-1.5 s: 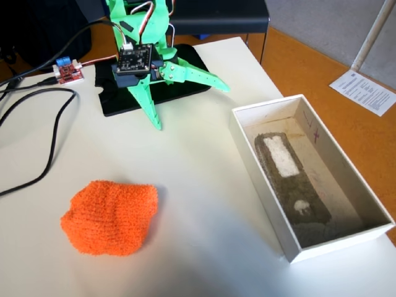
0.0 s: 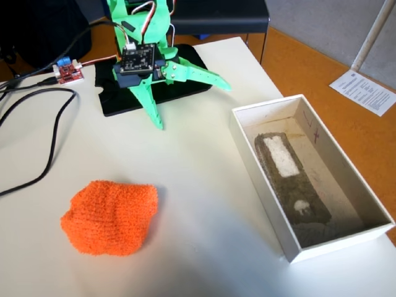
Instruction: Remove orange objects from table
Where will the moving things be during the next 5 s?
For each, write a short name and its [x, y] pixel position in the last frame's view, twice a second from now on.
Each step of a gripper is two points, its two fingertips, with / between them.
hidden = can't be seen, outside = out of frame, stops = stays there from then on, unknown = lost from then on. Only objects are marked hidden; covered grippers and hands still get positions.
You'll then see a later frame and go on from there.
fluffy orange sock: [110, 218] [110, 218] [110, 218] [110, 218] [110, 219] [113, 221] [115, 223] [92, 220] [161, 174] [362, 74] [341, 104]
green gripper: [162, 129]/[231, 89] [162, 129]/[231, 89] [160, 130]/[230, 90] [133, 144]/[213, 110] [111, 163]/[195, 138] [97, 190]/[177, 179] [84, 217]/[158, 220] [83, 214]/[109, 219] [151, 177]/[186, 175] [351, 115]/[372, 93] [317, 135]/[338, 116]

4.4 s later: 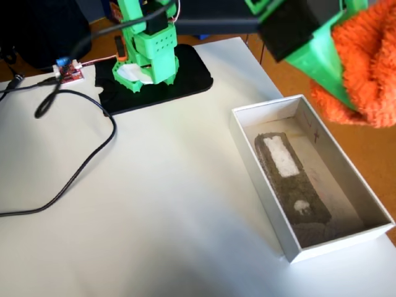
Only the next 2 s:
fluffy orange sock: [366, 68] [346, 98] hidden hidden hidden
green gripper: [358, 111]/[379, 88] [324, 131]/[345, 111] outside outside outside

